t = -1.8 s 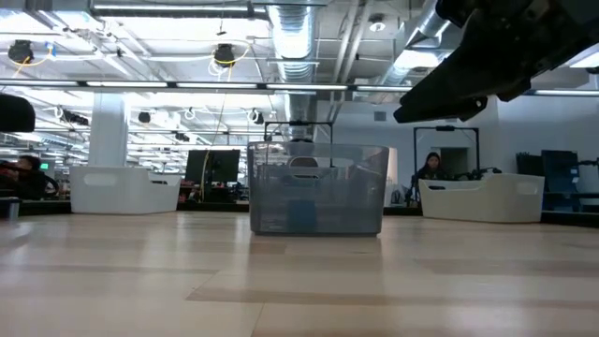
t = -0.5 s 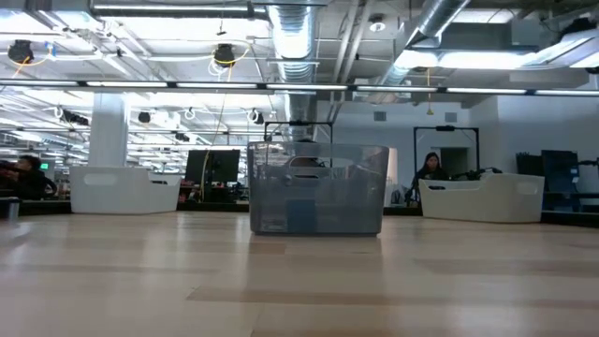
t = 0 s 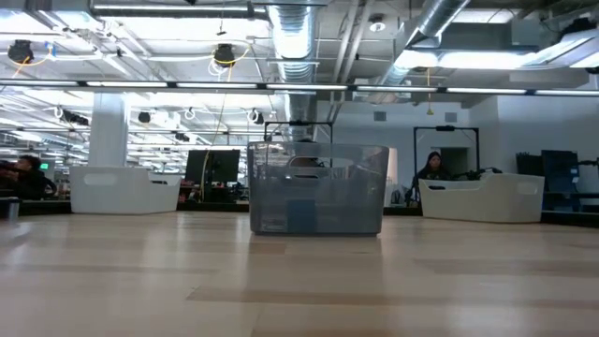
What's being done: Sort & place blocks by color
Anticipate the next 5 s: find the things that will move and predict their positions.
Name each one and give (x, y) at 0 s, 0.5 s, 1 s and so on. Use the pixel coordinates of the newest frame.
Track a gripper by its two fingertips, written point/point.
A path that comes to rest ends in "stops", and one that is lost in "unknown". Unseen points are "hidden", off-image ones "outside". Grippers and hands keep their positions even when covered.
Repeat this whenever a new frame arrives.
blue block: hidden (288, 3) (314, 2) (323, 70) (308, 170) (299, 214) stops
robot's left gripper: outside (298, 8)/outside (274, 27)/(284, 18) (206, 48)/(222, 35) (213, 78)/(228, 76) (209, 81)/(224, 79) (219, 77)/(236, 75) (435, 70)/(466, 58) outside outside outside
robot's right gripper: outside outside outside (316, 55)/(318, 66) (280, 166)/(285, 170) (281, 201)/(288, 202) (297, 101)/(300, 117) outside outside outside outside

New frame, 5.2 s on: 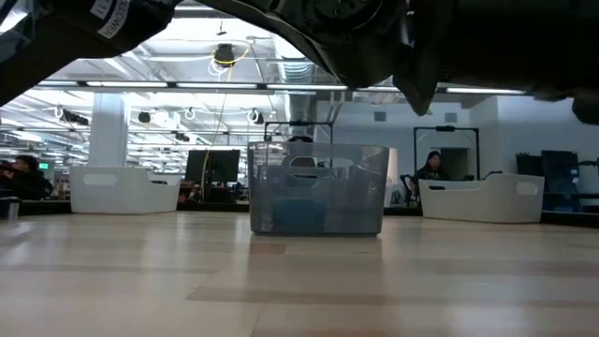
robot's left gripper: outside outside outside (566, 70)/outside (473, 90)/(520, 105) outside outside outside outside outside (409, 113)/(418, 118)

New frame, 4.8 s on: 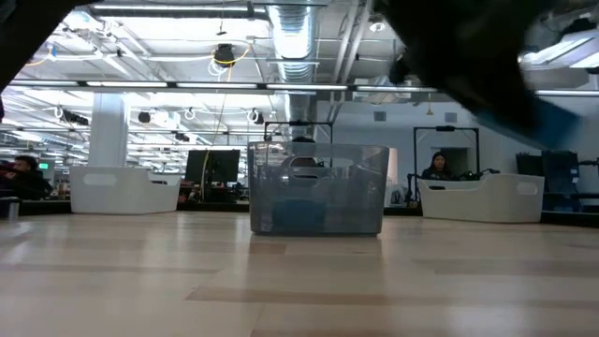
blue block: (528, 118) (363, 106) (303, 174) (308, 198) (316, 201) stops
robot's left gripper: (520, 129)/(538, 130) (340, 87)/(344, 92) (277, 176)/(279, 177) (292, 187)/(296, 189) (299, 188)/(303, 190) (330, 102)/(337, 98) (234, 65)/(235, 55) (186, 70)/(185, 64) (170, 69)/(170, 69) (166, 88)/(166, 88) (163, 101)/(163, 101)
robot's right gripper: outside outside outside (535, 114)/(534, 105) (512, 92)/(512, 89) (466, 119)/(466, 132) (389, 21)/(382, 38) (449, 45)/(448, 46) (471, 73)/(471, 73) (475, 83)/(475, 83) (474, 85)/(470, 88)

